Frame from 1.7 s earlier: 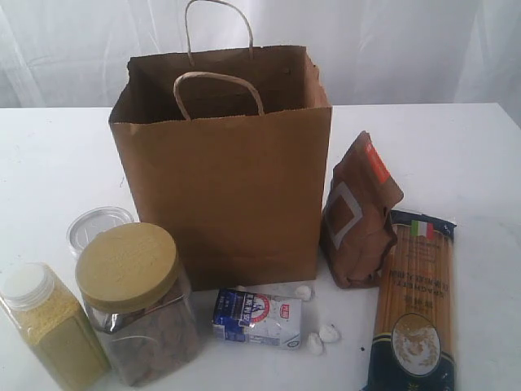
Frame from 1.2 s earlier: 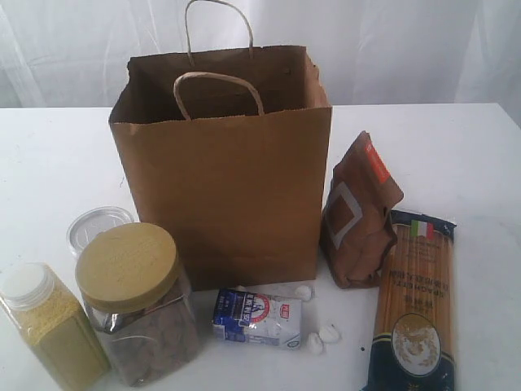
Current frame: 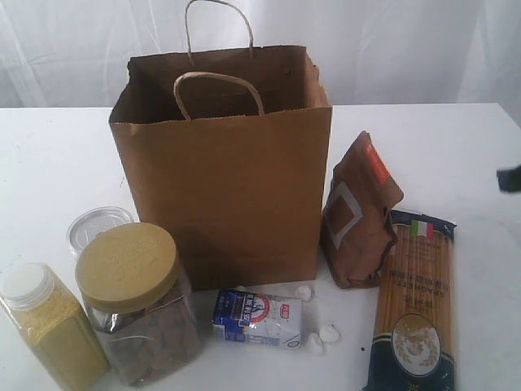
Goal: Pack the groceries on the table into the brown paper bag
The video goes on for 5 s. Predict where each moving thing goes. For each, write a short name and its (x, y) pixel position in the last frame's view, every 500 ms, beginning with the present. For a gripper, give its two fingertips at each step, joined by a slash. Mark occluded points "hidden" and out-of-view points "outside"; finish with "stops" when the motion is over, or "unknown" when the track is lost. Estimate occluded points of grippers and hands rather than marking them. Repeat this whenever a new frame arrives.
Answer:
robot's right gripper: outside outside (435, 305)/(435, 305) outside outside (160, 372)/(187, 331) (78, 278)/(151, 211) (59, 278)/(143, 218) (69, 339)/(163, 257) (118, 292)/(202, 220) (97, 269)/(181, 205)

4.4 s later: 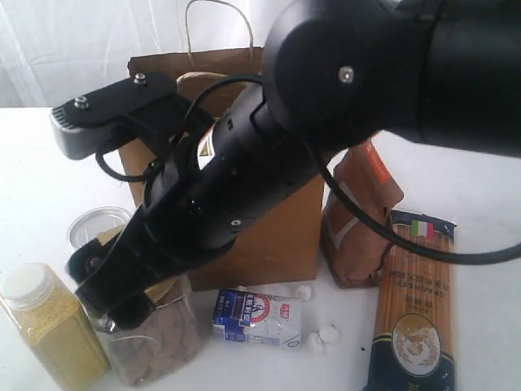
clear nut jar with gold lid: (138, 305) (138, 305) (140, 305) (144, 304) (149, 303) (150, 297) (124, 282) (65, 268) (45, 65) (144, 46) (197, 48)
yellow grain bottle: (55, 327) (55, 327) (55, 327) (55, 327) (55, 327) (55, 327) (48, 332) (30, 343) (26, 345) stops
robot's right gripper: (90, 309)/(181, 232) (106, 278)/(189, 212) (92, 284)/(174, 217) (77, 293)/(165, 228) (87, 303)/(168, 238) (106, 303)/(180, 240) (78, 269)/(169, 208) outside/(72, 199) outside outside (113, 14)/outside

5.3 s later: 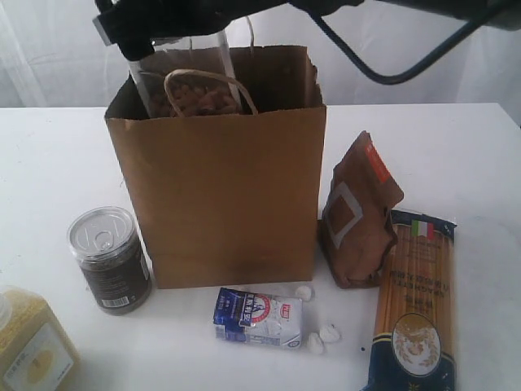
clear nut jar with gold lid: (187, 69) (194, 88) (197, 105) (202, 130) hidden hidden hidden hidden hidden hidden hidden
brown paper bag with handles: (218, 166) (218, 166) (218, 166) (221, 159) (225, 152) stops
robot's right gripper: (117, 24)/outside (133, 48)/(213, 11) (132, 52)/(213, 15) (135, 74)/(216, 34) (136, 72)/(219, 33) outside (363, 31)/outside outside outside outside outside

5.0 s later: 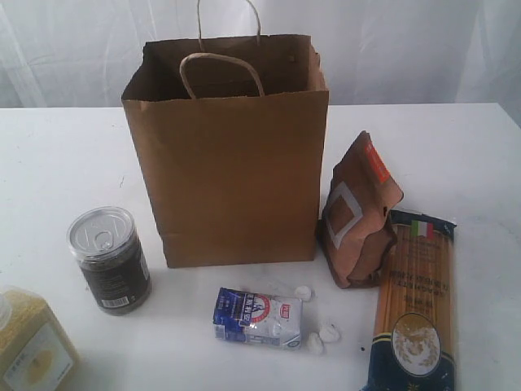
dark can with silver lid: (110, 260) (110, 260) (110, 260) (110, 260) (110, 260) (110, 260) (110, 260) (110, 259) (114, 254) (120, 252) (121, 254)
robot's left gripper: outside outside outside outside outside (46, 177)/(87, 198) (94, 182)/(126, 220) (107, 196)/(132, 240) (108, 194)/(134, 238) (109, 196)/(135, 239) (112, 210)/(136, 251)

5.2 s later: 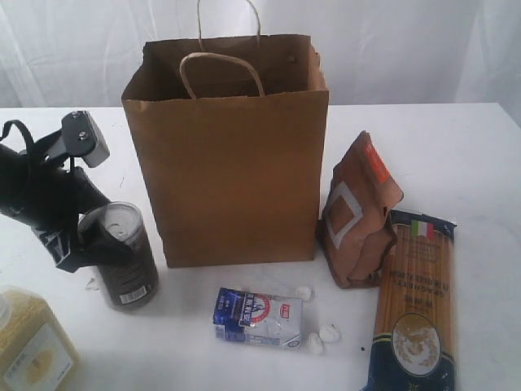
dark can with silver lid: (121, 255) (94, 126) (91, 16) (156, 7) (216, 25) (244, 40) (253, 50) (255, 53) hidden hidden hidden
brown pouch with orange label: (360, 212) (360, 212) (360, 212) (360, 212) (360, 212) (360, 212) (360, 212) (360, 212) (366, 214) (370, 215) (370, 215)
robot's left gripper: (113, 213)/(137, 252) (56, 93)/(91, 144) outside outside outside outside outside/(284, 30) outside/(285, 30) outside/(289, 20) outside/(285, 11) outside

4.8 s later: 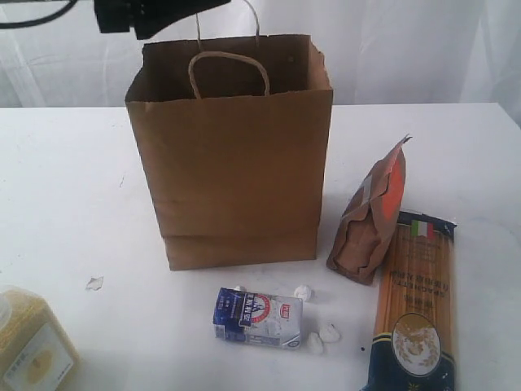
round white candy: (329, 333) (329, 333) (329, 333) (329, 333) (329, 333) (329, 333) (329, 333) hidden hidden hidden (133, 231)
robot's left gripper: outside (112, 6)/(115, 6) outside outside outside outside outside outside stops
robot's right gripper: outside outside outside outside outside outside (424, 312)/(424, 312) (348, 331)/(349, 329) (320, 341)/(329, 326) (316, 322)/(320, 316) (89, 158)/(98, 154)

